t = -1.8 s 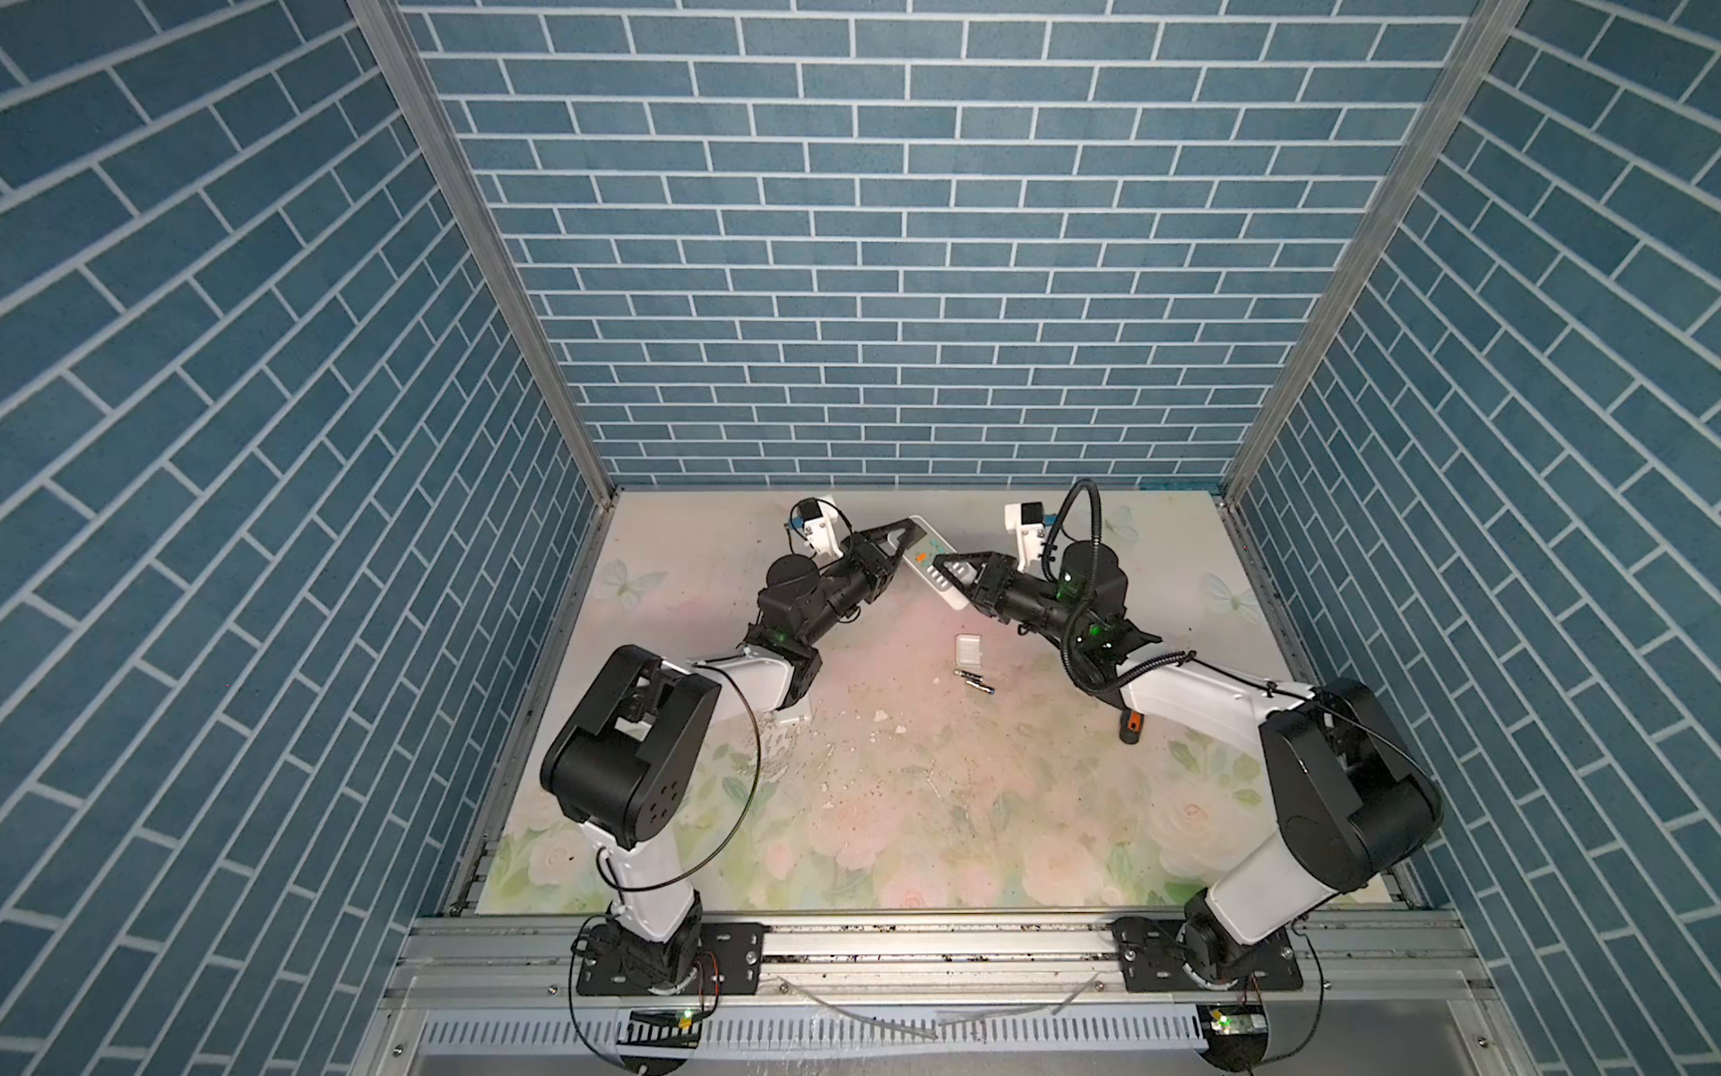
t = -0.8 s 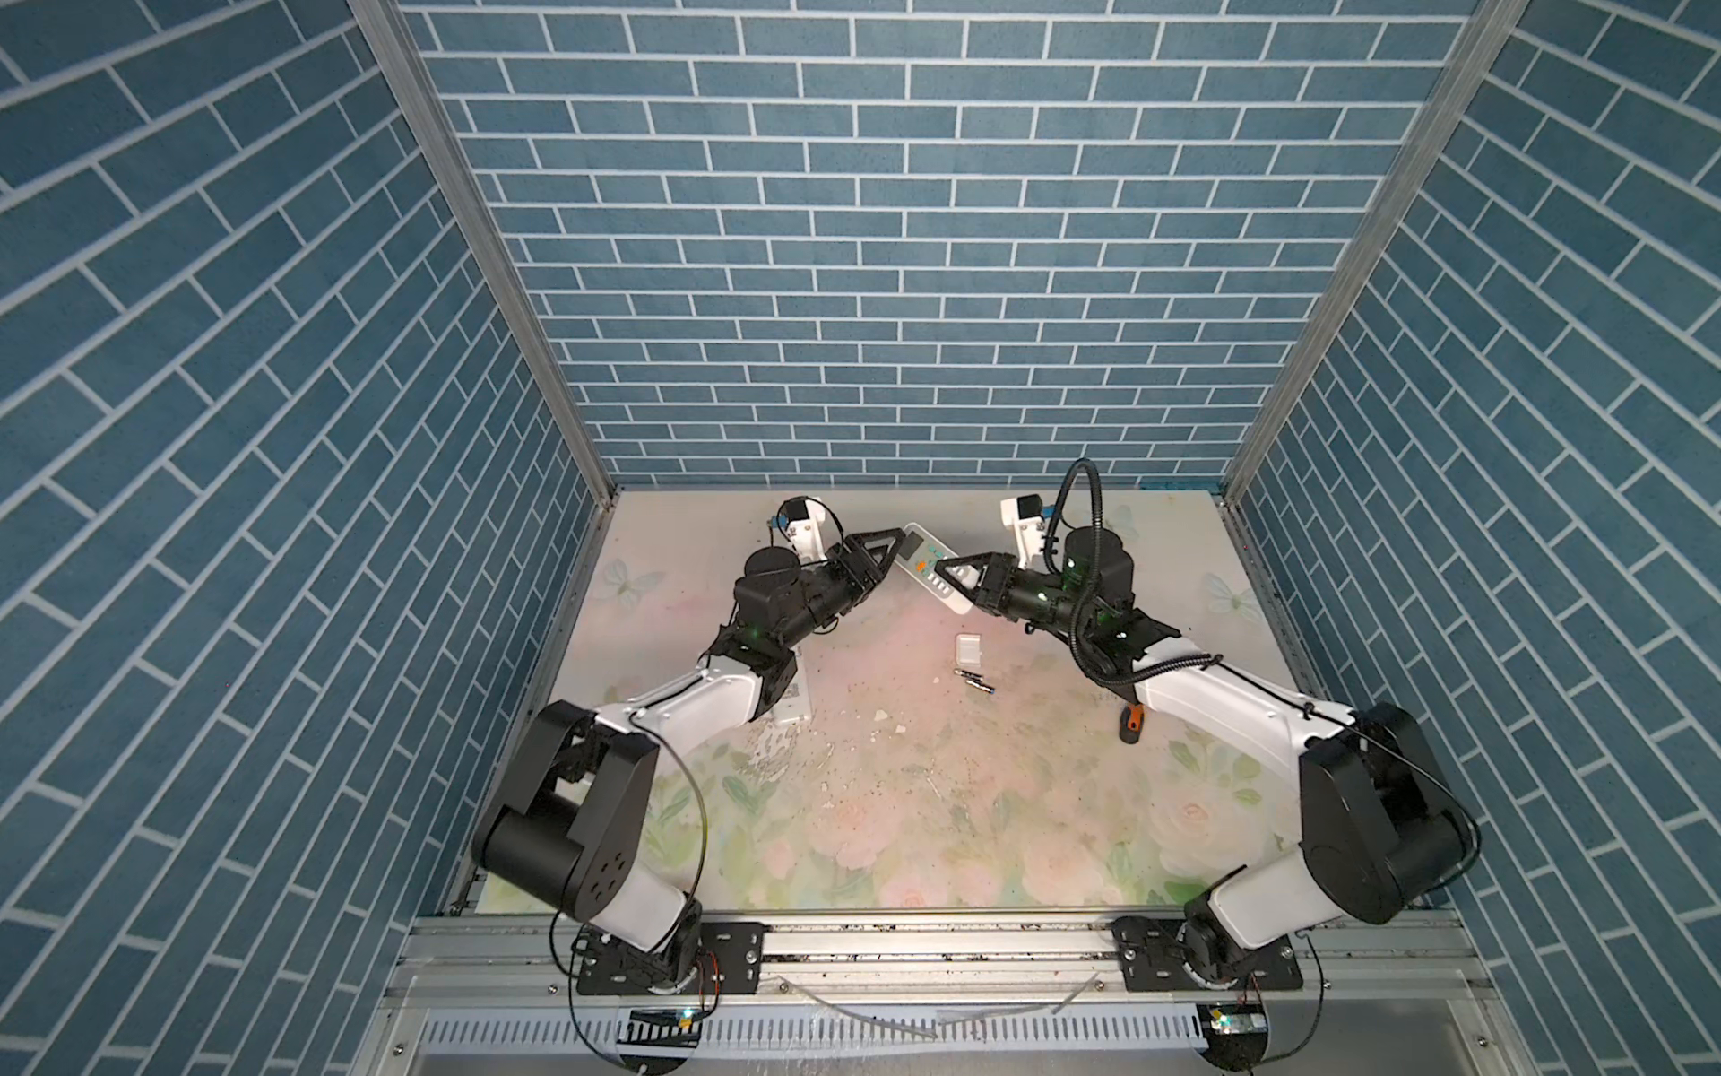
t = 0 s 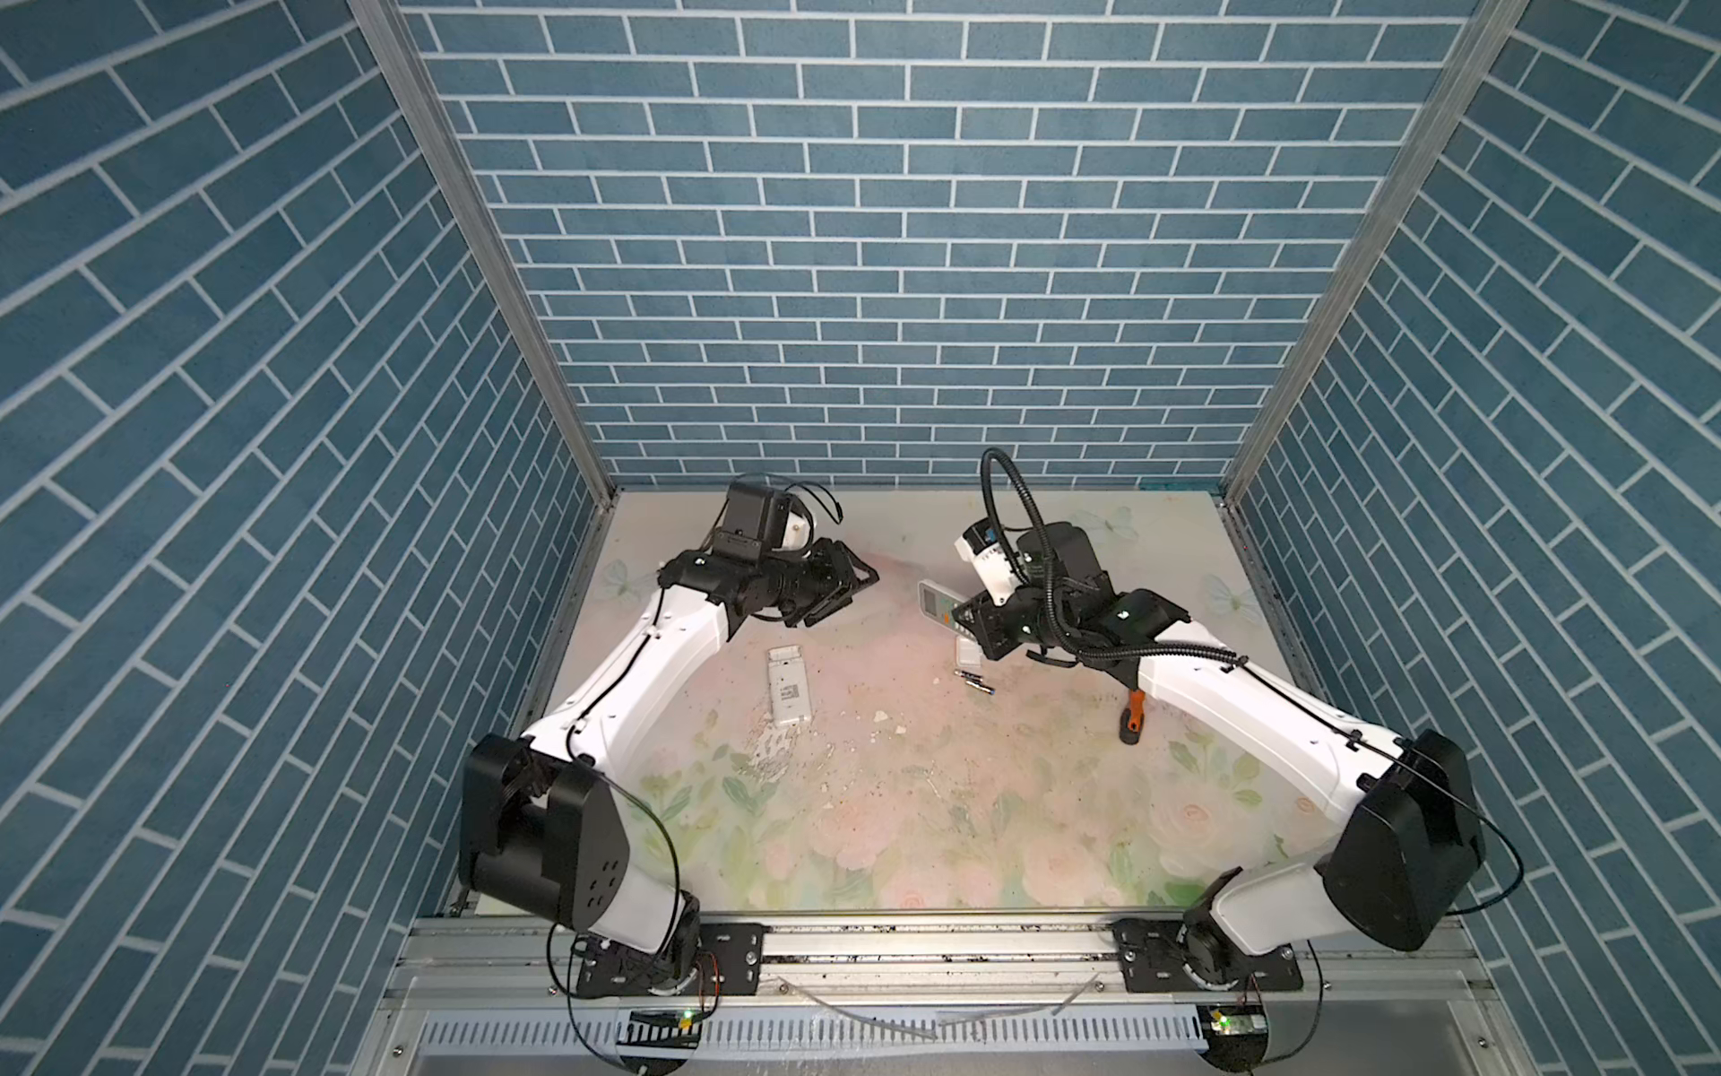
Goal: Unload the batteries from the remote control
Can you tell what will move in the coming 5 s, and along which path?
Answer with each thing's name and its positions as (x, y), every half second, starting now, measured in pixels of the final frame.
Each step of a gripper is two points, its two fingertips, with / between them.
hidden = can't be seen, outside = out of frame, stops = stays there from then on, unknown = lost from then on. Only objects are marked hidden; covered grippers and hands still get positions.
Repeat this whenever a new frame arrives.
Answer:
white remote control: (952, 608) (938, 621) (918, 620) hidden hidden hidden hidden (906, 589) (904, 579) (905, 564) (906, 549)
small white battery cover: hidden hidden hidden hidden hidden hidden hidden (925, 613) (923, 604) (926, 590) (928, 576)
robot's left gripper: (852, 595)/(876, 575) (874, 610)/(898, 585) (895, 623)/(918, 598) (898, 623)/(918, 601) (904, 621)/(916, 605) (911, 617)/(919, 603) (910, 605)/(916, 595) (900, 576)/(905, 567) (884, 547)/(888, 539) (881, 558)/(883, 551) (884, 523)/(886, 518)
robot's right gripper: (956, 613)/(964, 608) (944, 634)/(952, 625) (924, 637)/(931, 627) (918, 631)/(924, 621) (914, 632)/(920, 621) (916, 631)/(922, 621) (913, 626)/(919, 616) (879, 653)/(894, 616) (881, 684)/(902, 635) (921, 612)/(962, 600) (944, 577)/(970, 592)

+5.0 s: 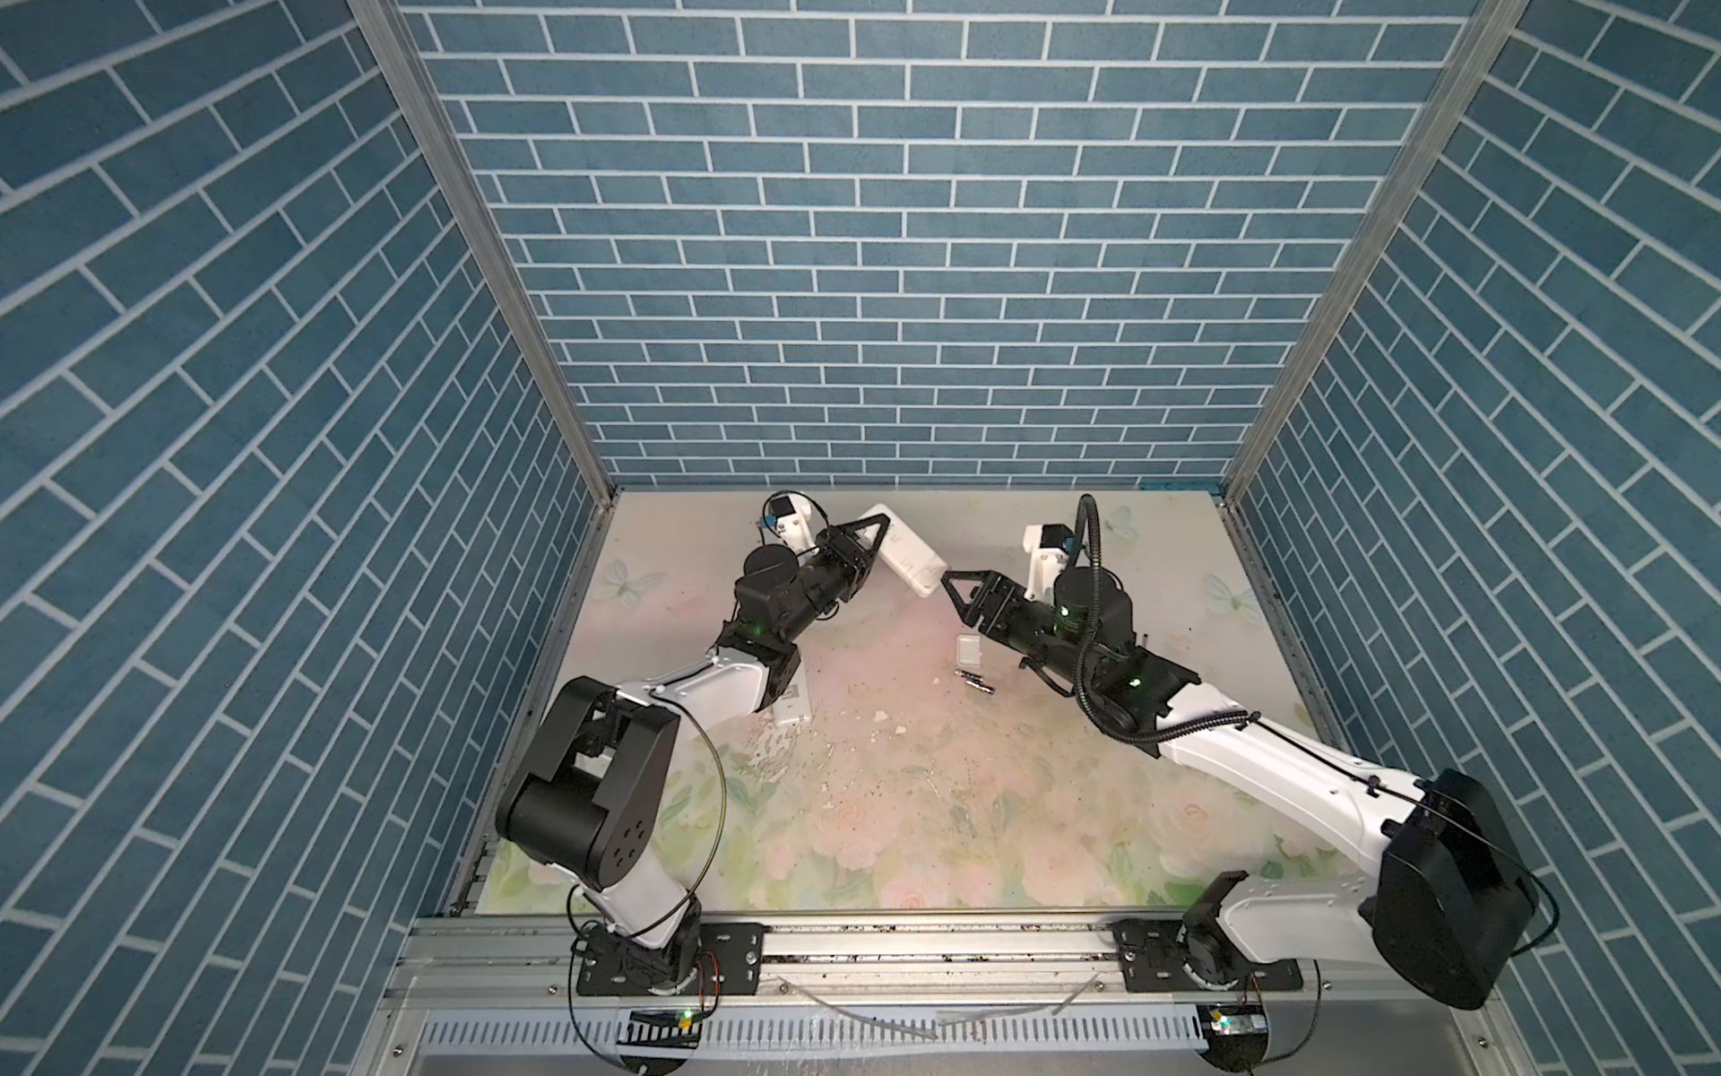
robot's right gripper: (944, 577)/(970, 592) (924, 573)/(942, 586) (933, 562)/(941, 569) (935, 555)/(940, 561) (934, 566)/(944, 575) (935, 564)/(943, 571) (938, 572)/(947, 580) (930, 570)/(940, 578) (923, 561)/(932, 568) stops

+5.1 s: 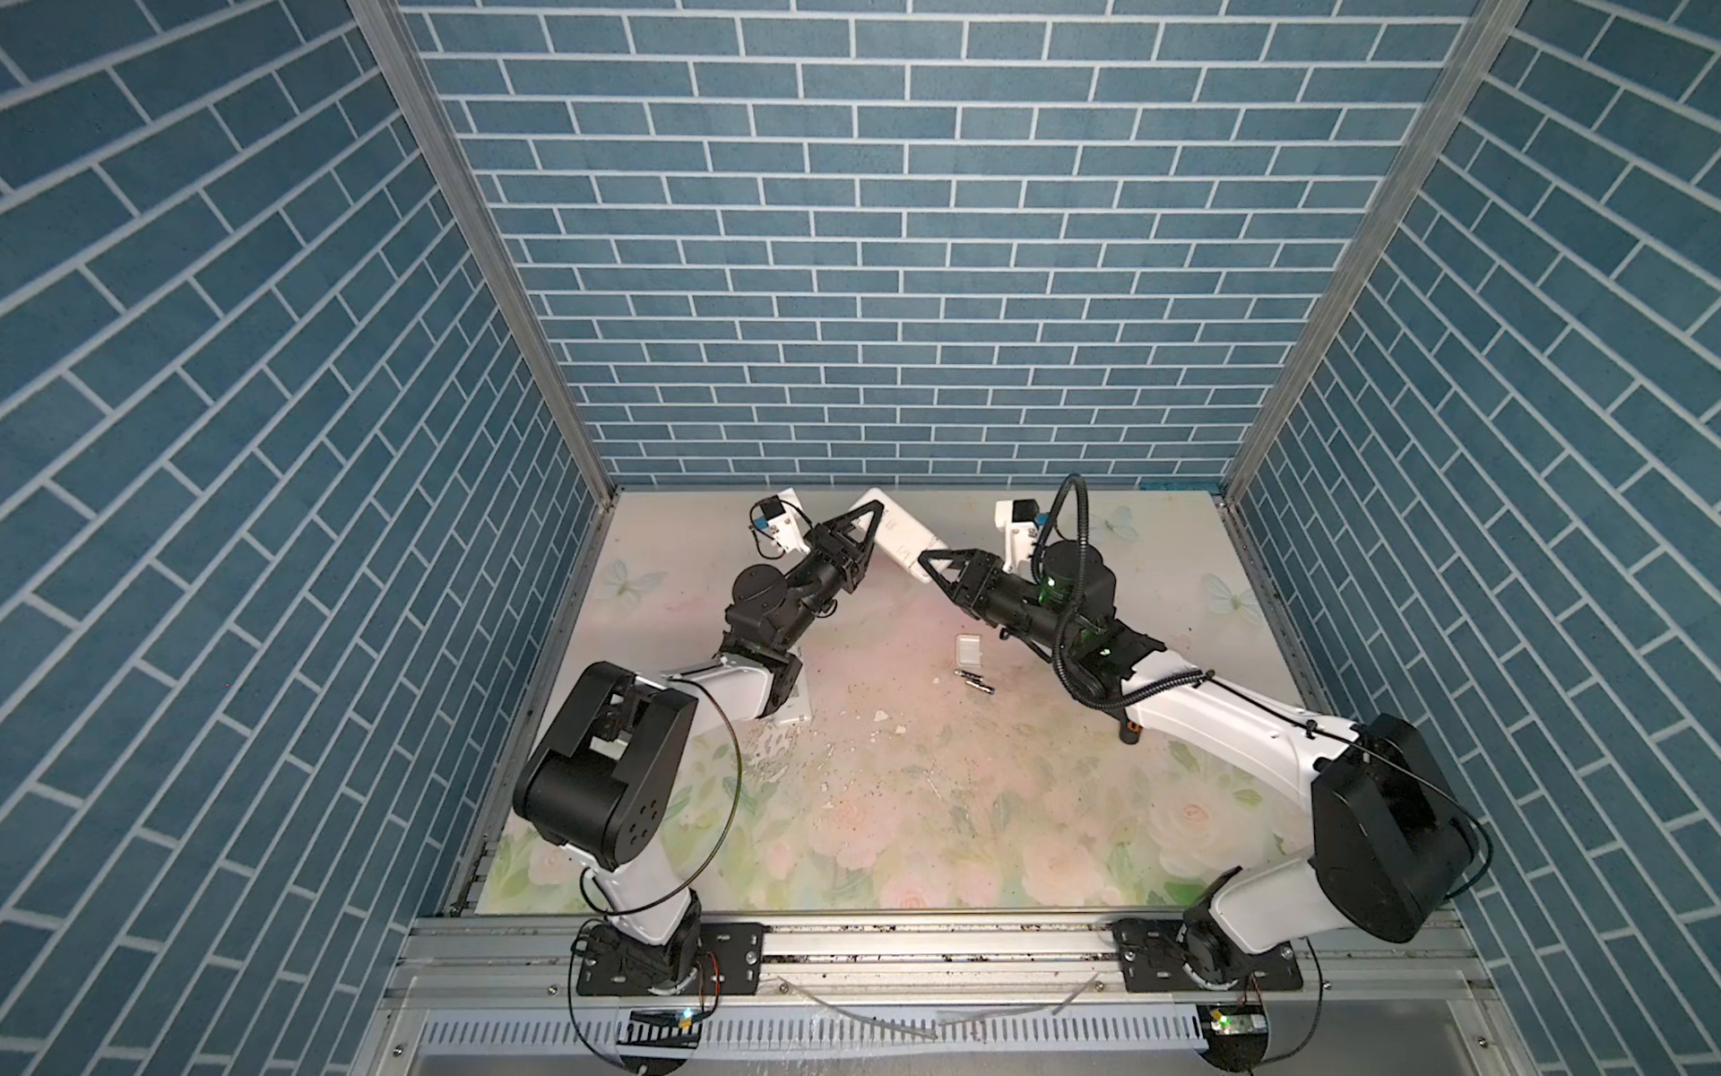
white remote control: (901, 533) (895, 530) (884, 549) (873, 569) (902, 657) (914, 721) (910, 738) (905, 750) (905, 759) (906, 769) (906, 780)
small white battery cover: (928, 565) (920, 578) (958, 593) (995, 608) hidden hidden hidden hidden hidden hidden hidden
robot's left gripper: (879, 508)/(878, 504) (873, 506)/(872, 501) (868, 505)/(868, 501) (852, 525)/(853, 520) (894, 648)/(898, 644) (895, 698)/(902, 694) (890, 720)/(898, 716) (886, 732)/(894, 728) (878, 745)/(891, 740) (872, 764)/(892, 756) (844, 785)/(869, 773)
robot's right gripper: (922, 557)/(929, 564) (928, 557)/(935, 563) (932, 559)/(935, 561) (986, 576)/(989, 578) (1055, 643)/(1060, 644) (1075, 656)/(1080, 656) (1065, 648)/(1071, 648) (1064, 640)/(1071, 640) (1067, 633)/(1074, 633) stops

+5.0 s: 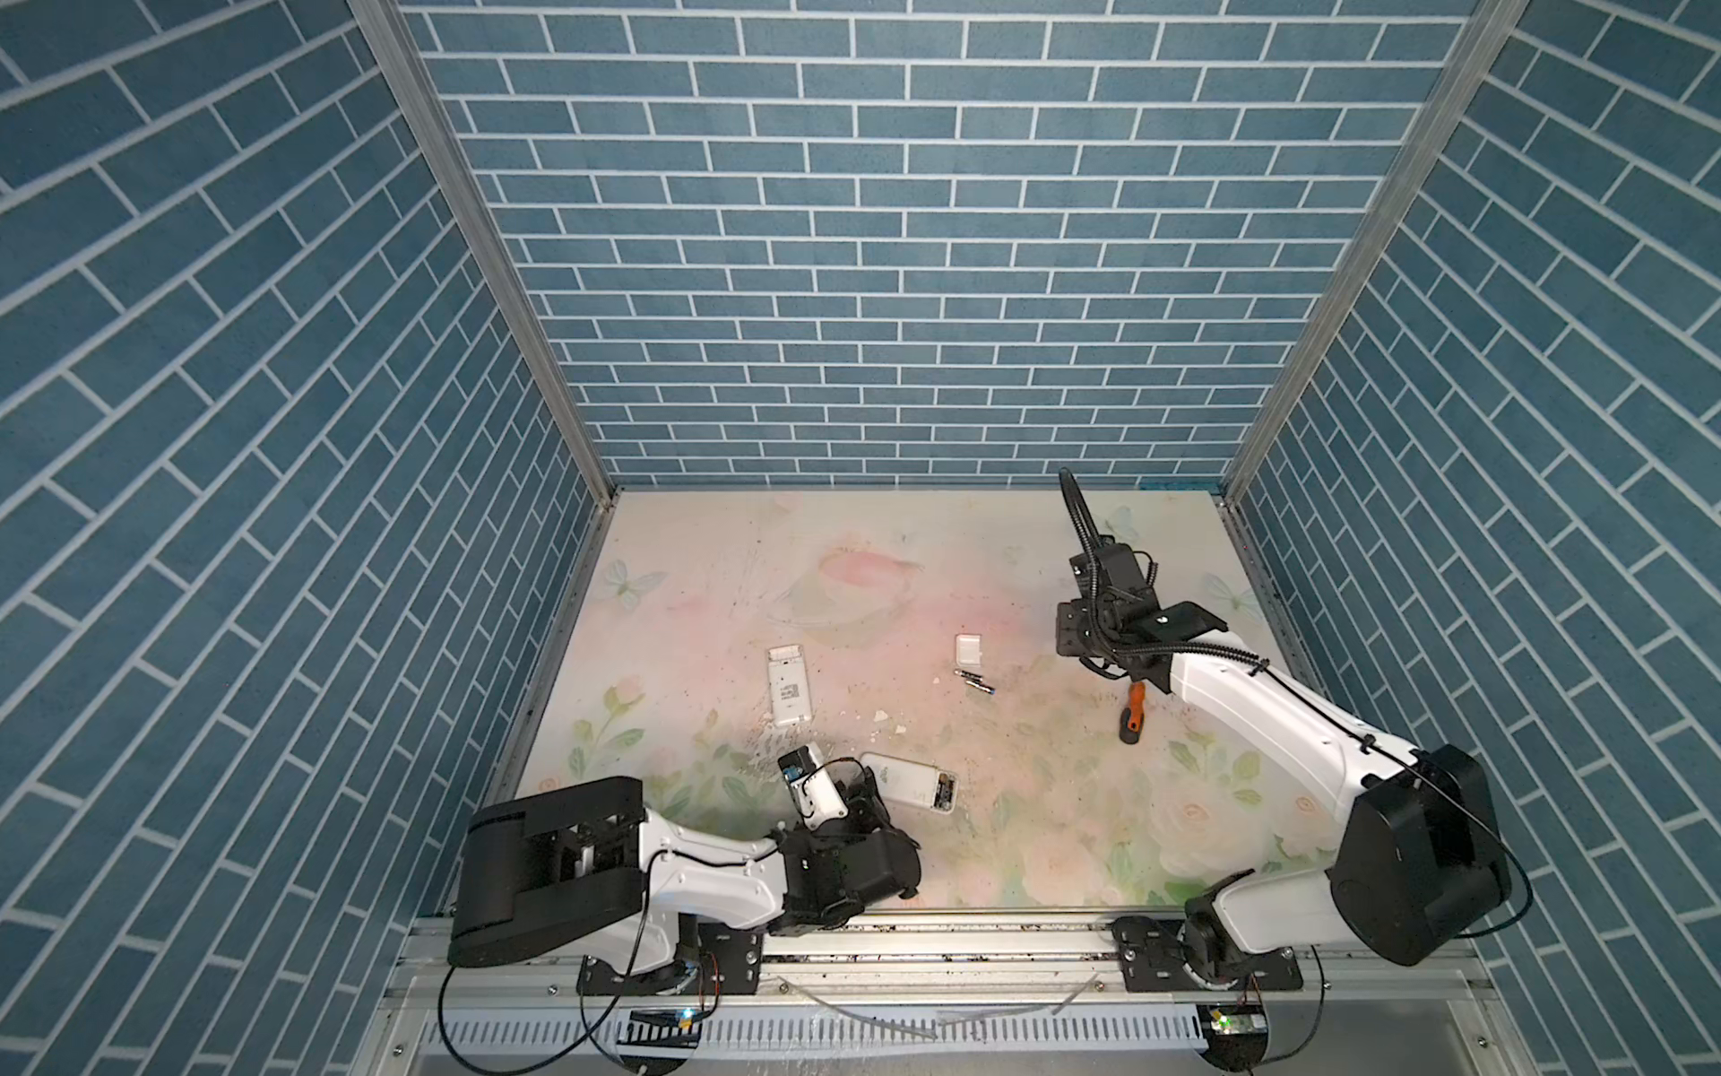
orange and black screwdriver: (1135, 699) (1135, 699) hidden hidden hidden (1135, 699) hidden hidden hidden (1008, 628) (994, 629)
robot's left gripper: (844, 785)/(869, 773) (823, 735)/(841, 728) (883, 708)/(890, 707) (895, 728)/(897, 728) (885, 751)/(887, 751) (870, 752)/(890, 751) (867, 693)/(894, 692) (858, 675)/(886, 672) (914, 643)/(939, 641) (960, 625)/(982, 620) (988, 624)/(1006, 620)
robot's right gripper: (1076, 623)/(1084, 624) (1074, 665)/(1089, 667) (1058, 715)/(1071, 715) (1103, 714)/(1121, 718) (1130, 704)/(1163, 716) (1121, 708)/(1160, 723) (1107, 717)/(1140, 731) (1110, 720)/(1130, 728) (1056, 664)/(1076, 666) (1012, 679)/(1029, 677) (998, 685)/(1015, 681)

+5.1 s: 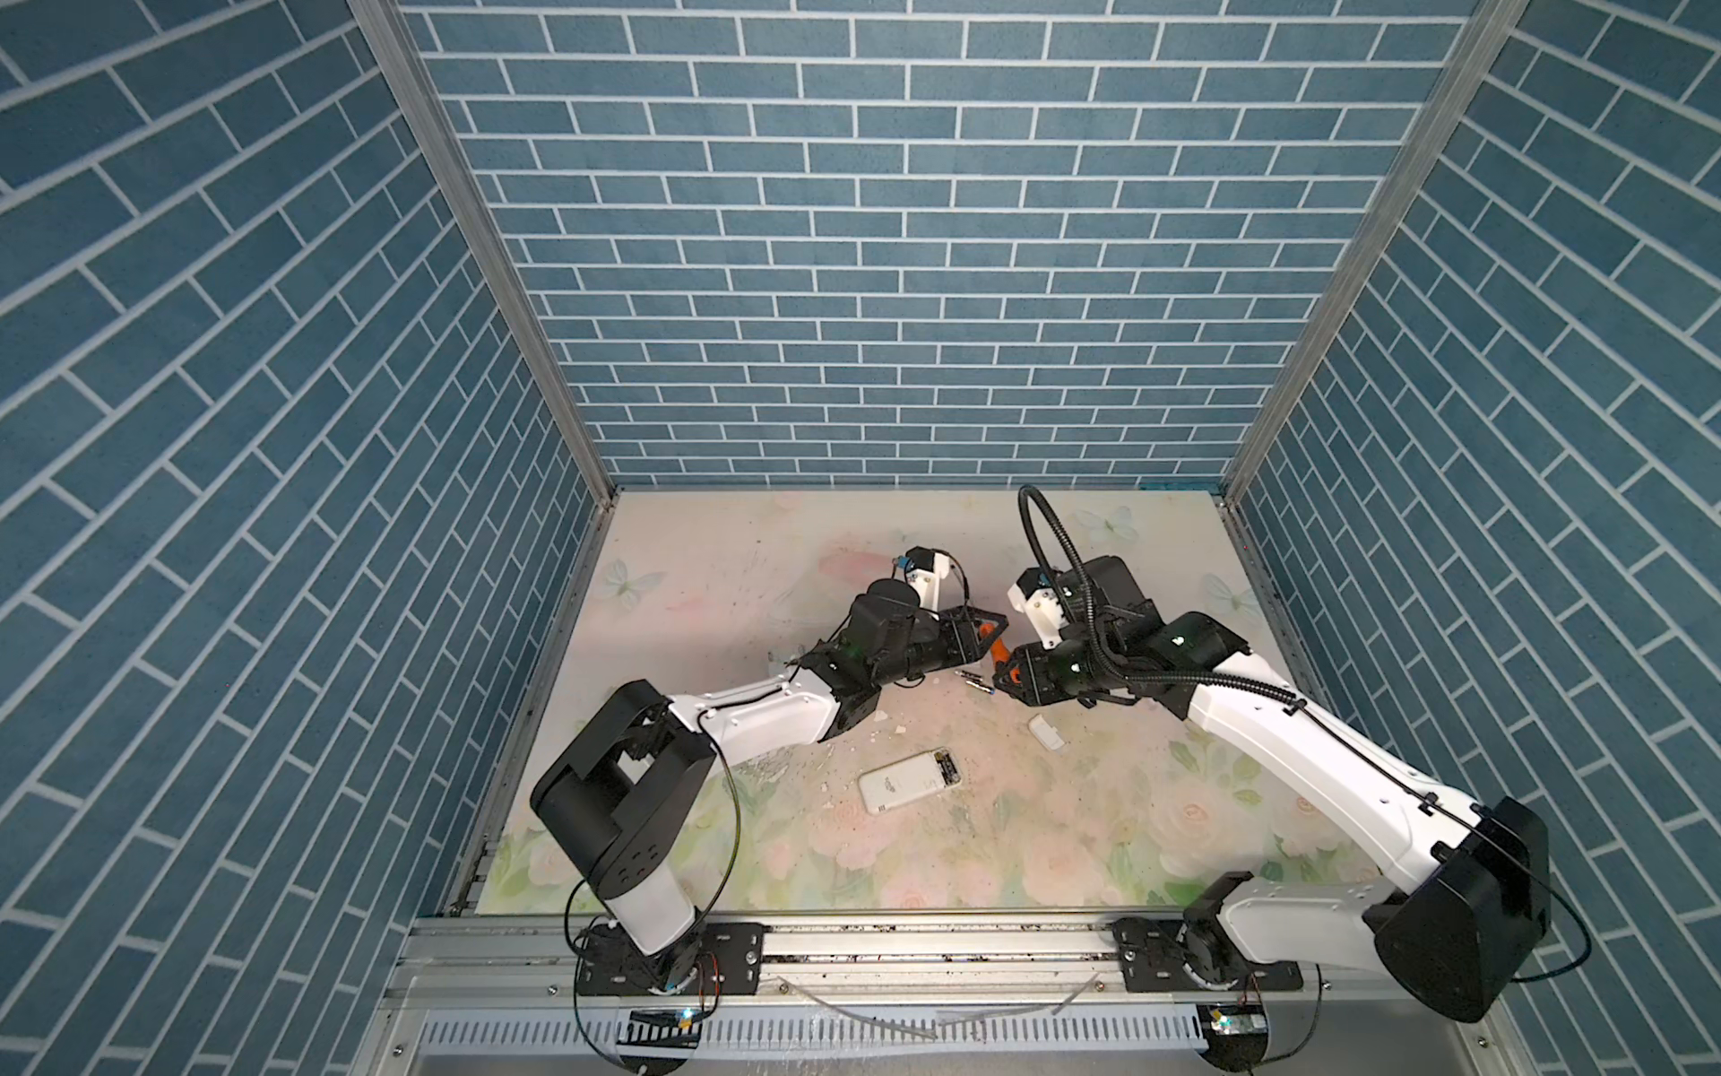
orange and black screwdriver: (992, 629) (992, 624) (982, 599) (971, 574) (971, 574) (964, 586) (968, 587) (966, 602) (989, 609) (1008, 641) (1022, 713)
robot's left gripper: (990, 626)/(1006, 621) (999, 617)/(1007, 614) (961, 582)/(968, 575) (971, 555)/(975, 547) (979, 567)/(983, 559) (975, 579)/(978, 571) (980, 577)/(983, 569) (983, 594)/(986, 586) (953, 592)/(964, 583) (872, 638)/(887, 628) (862, 710)/(876, 706)
robot's right gripper: (996, 681)/(1014, 678) (995, 679)/(1012, 675) (997, 650)/(1029, 645) (978, 617)/(1005, 612) (966, 606)/(990, 602) (965, 601)/(985, 596) (966, 602)/(980, 599) (974, 617)/(988, 613) (996, 620)/(1010, 616) (1014, 655)/(1029, 650) (1038, 735)/(1053, 728)

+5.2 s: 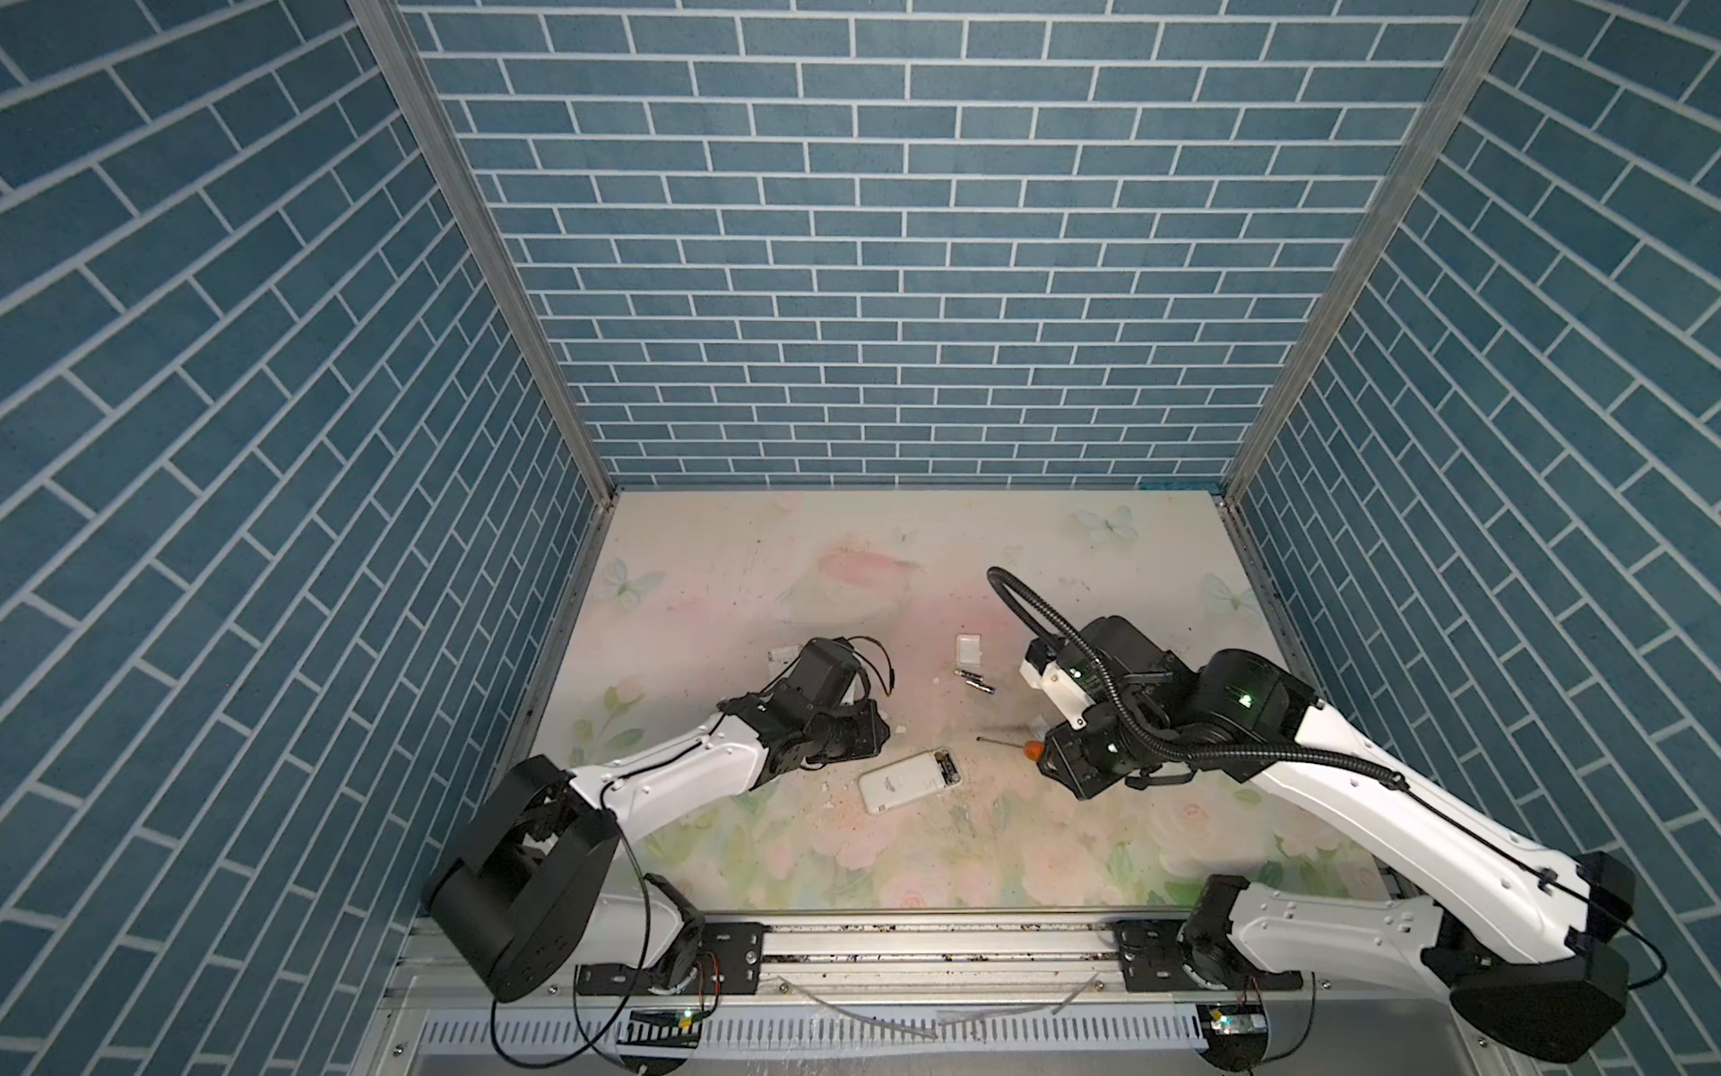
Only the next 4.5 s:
robot's left gripper: (876, 736)/(889, 733) (873, 760)/(888, 761) (870, 766)/(885, 767) (876, 774)/(891, 775) (862, 777)/(902, 788) (869, 790)/(906, 816) stops
robot's right gripper: (1042, 766)/(1057, 758) (1049, 786)/(1065, 777) (1047, 785)/(1063, 775) (1045, 782)/(1061, 773) (1041, 783)/(1057, 774) (1028, 777)/(1044, 767) (1028, 778)/(1043, 768) (1019, 768)/(1032, 756) (1006, 766)/(1020, 755) (1004, 766)/(1017, 756)

